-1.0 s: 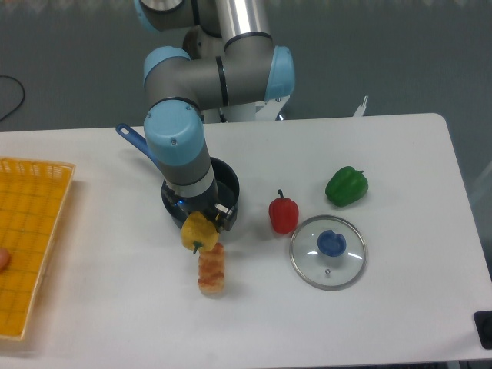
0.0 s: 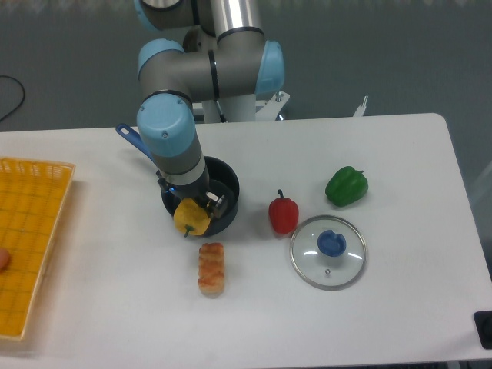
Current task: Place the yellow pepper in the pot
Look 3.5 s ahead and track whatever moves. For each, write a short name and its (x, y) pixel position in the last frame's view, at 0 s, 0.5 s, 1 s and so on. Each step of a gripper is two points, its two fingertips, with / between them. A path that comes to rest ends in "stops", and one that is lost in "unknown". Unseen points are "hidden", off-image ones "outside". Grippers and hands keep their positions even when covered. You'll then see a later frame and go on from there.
yellow pepper: (191, 217) (179, 214) (185, 201) (188, 195) (190, 190) (193, 184) (195, 187) (196, 188)
gripper: (212, 214)/(190, 201) (197, 212)/(176, 198) (201, 204)/(184, 188) (206, 196)/(191, 179) (208, 194)/(194, 176) (206, 192)/(191, 173) (207, 196)/(186, 169) (213, 213)/(185, 188)

